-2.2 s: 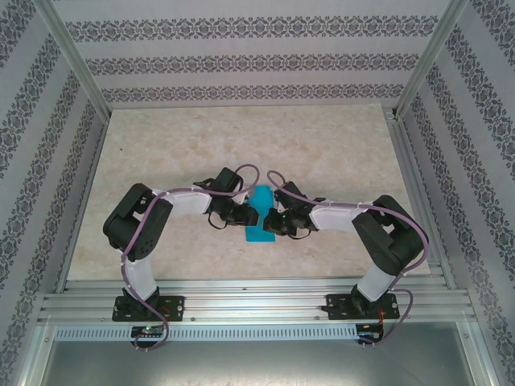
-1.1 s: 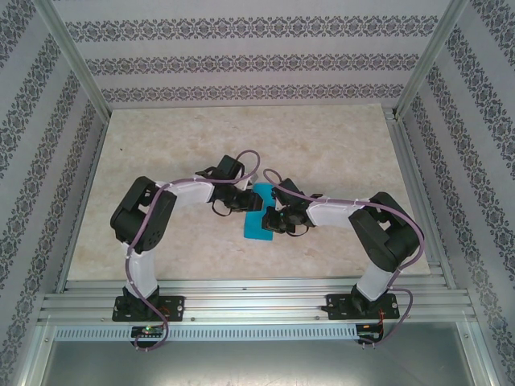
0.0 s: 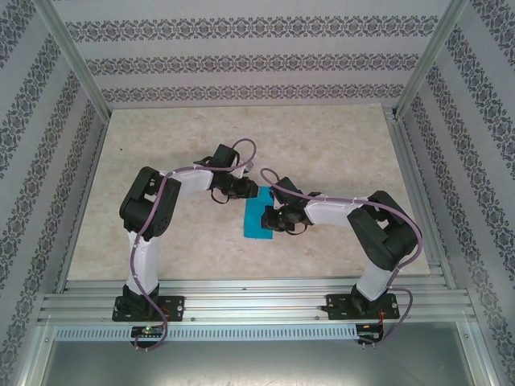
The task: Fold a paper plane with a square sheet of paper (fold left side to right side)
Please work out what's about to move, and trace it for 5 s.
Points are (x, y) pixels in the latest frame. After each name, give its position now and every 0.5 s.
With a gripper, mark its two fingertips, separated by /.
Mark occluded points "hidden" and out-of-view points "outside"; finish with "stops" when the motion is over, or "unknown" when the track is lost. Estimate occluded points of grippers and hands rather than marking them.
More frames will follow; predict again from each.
robot's left gripper: (251, 195)/(257, 195) (248, 181)/(254, 181) (239, 176)/(245, 176) (251, 196)/(256, 196) (251, 198)/(256, 197) (251, 198)/(256, 198) (250, 199)/(257, 199) (252, 202)/(256, 203) (252, 206)/(256, 207) (254, 217)/(258, 219) (257, 230)/(261, 233)
robot's right gripper: (264, 227)/(266, 227) (264, 226)/(265, 227) (263, 226)/(265, 226) (263, 226)/(265, 226) (264, 217)/(268, 218) (260, 188)/(261, 189) (261, 193)/(263, 194) stops

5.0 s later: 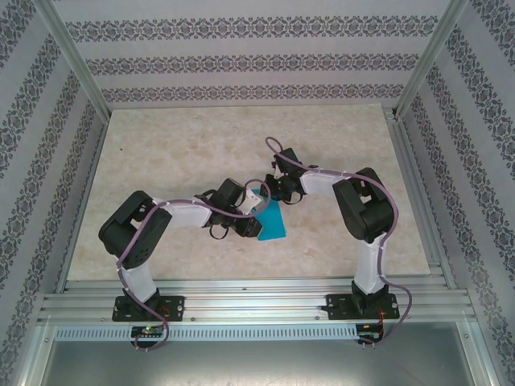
robot's left gripper: (257, 229)/(261, 232) (261, 236)/(265, 240) (262, 249)/(266, 253) (249, 208)/(255, 209) (249, 209)/(256, 207) (251, 207)/(257, 205) (250, 207)/(257, 205) (257, 208)/(265, 212) (256, 210)/(264, 214) (258, 215)/(264, 224) (269, 230)/(276, 240)
robot's right gripper: (262, 194)/(264, 195) (262, 195)/(264, 196) (262, 195)/(263, 196) (263, 178)/(272, 181) (274, 203)/(285, 206) (271, 206)/(280, 209) (274, 210)/(278, 212) (275, 217)/(279, 219) (270, 214)/(277, 217) (274, 217)/(275, 217) (275, 216)/(275, 216)

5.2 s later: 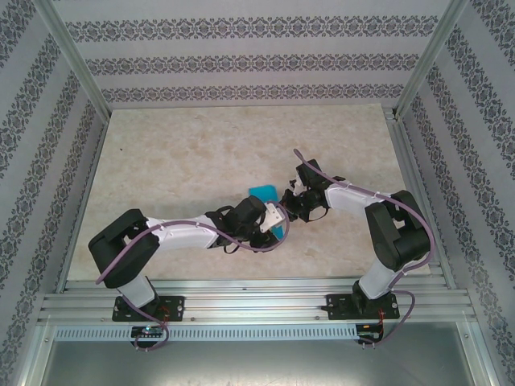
robot's left gripper: (270, 231)/(277, 241) (271, 233)/(272, 234) (274, 232)/(274, 232) (273, 233)/(273, 233) (271, 229)/(275, 235) (271, 227)/(279, 238) (275, 227)/(280, 235) (278, 232)/(278, 232) (268, 229)/(268, 229) (265, 223)/(265, 224) (259, 223)/(259, 223)
robot's right gripper: (275, 216)/(275, 216) (275, 216)/(275, 216) (276, 208)/(284, 214) (277, 215)/(283, 220) (278, 219)/(278, 219) (278, 219)/(278, 219) (278, 219)/(278, 219) (277, 220)/(278, 220) (281, 206)/(289, 212) (279, 224)/(281, 225) (272, 237)/(272, 237)

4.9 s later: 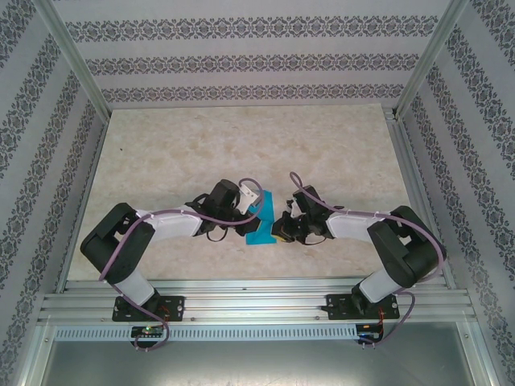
robot's left gripper: (260, 223)/(260, 224) (257, 220)/(258, 221) (254, 227)/(255, 228) (254, 224)/(256, 224) (253, 223)/(254, 223) (250, 221)/(251, 221) stops
robot's right gripper: (271, 235)/(272, 235) (272, 237)/(272, 238) (271, 237)/(271, 237) (270, 237)/(271, 237) (270, 237)/(271, 237) (270, 237)/(271, 237) (270, 237)/(271, 237) (270, 237)/(271, 237) (269, 236)/(271, 237) (267, 221)/(269, 222) (256, 214)/(257, 215)

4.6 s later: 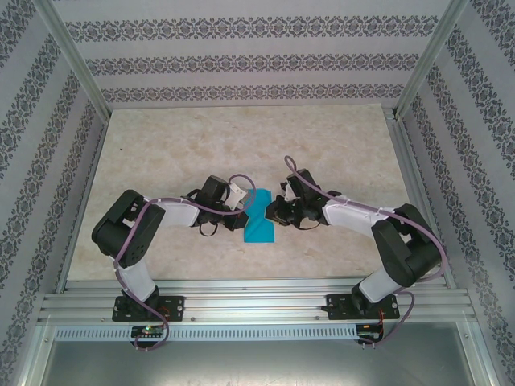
robot's left gripper: (247, 221)/(248, 221) (247, 221)/(248, 221) (247, 221)/(248, 221) (247, 221)/(248, 221) (247, 222)/(247, 222) (242, 215)/(246, 218) (255, 235)/(257, 236) (253, 238)/(256, 239) stops
robot's right gripper: (265, 218)/(267, 219) (256, 215)/(257, 216) (255, 216)/(257, 217) (256, 218)/(258, 219) (256, 220)/(258, 221) (256, 221)/(257, 222) (256, 221)/(258, 222) (256, 221)/(258, 222) (257, 221)/(258, 222) (262, 215)/(263, 216) (256, 230)/(256, 230)

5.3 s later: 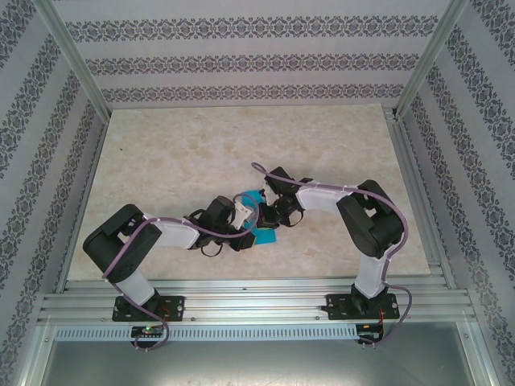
robot's left gripper: (254, 242)/(255, 242) (254, 242)/(255, 242) (254, 242)/(255, 242) (254, 242)/(255, 243) (254, 242)/(255, 243) (254, 242)/(255, 243) (254, 243)/(255, 244) (256, 236)/(258, 237) (256, 242)/(257, 242) (253, 246)/(253, 246) (243, 251)/(245, 251)
robot's right gripper: (258, 228)/(258, 228) (271, 219)/(271, 219) (264, 219)/(264, 219) (256, 230)/(256, 230) (265, 224)/(265, 224) (278, 210)/(279, 210) (261, 226)/(261, 226) stops

